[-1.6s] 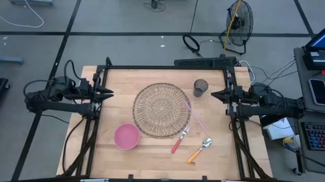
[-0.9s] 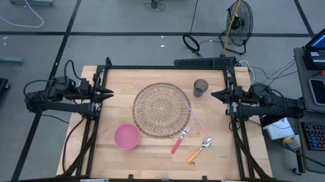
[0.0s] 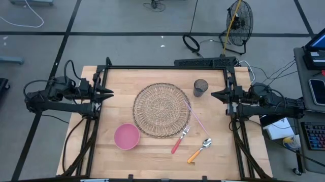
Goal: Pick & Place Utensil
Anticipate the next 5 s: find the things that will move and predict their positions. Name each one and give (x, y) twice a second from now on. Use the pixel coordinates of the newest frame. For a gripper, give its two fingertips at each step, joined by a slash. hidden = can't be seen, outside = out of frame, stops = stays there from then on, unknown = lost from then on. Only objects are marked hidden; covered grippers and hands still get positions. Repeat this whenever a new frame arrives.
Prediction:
robot's left gripper: (116, 92)/(116, 95) (116, 92)/(116, 95) (115, 90)/(115, 93) (116, 90)/(115, 92) (131, 99)/(131, 101) (135, 102)/(135, 104) (134, 108)/(134, 110) (132, 105)/(132, 113) (127, 113)/(127, 120) (122, 115)/(123, 122) (122, 120)/(123, 127)
robot's right gripper: (211, 94)/(211, 94) (211, 94)/(211, 94) (210, 94)/(210, 94) (207, 95)/(207, 95) (200, 99)/(200, 99) (202, 104)/(202, 103) (203, 106)/(201, 100) (201, 104)/(201, 96) stops

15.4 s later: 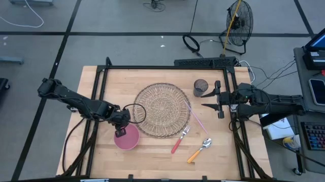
robot's left gripper: (124, 124)/(124, 125) (124, 124)/(124, 125) (124, 124)/(124, 125) (124, 124)/(124, 125) (124, 125)/(124, 126) (126, 125)/(126, 127) (126, 123)/(126, 127) (125, 124)/(126, 132) (125, 126)/(126, 131) stops

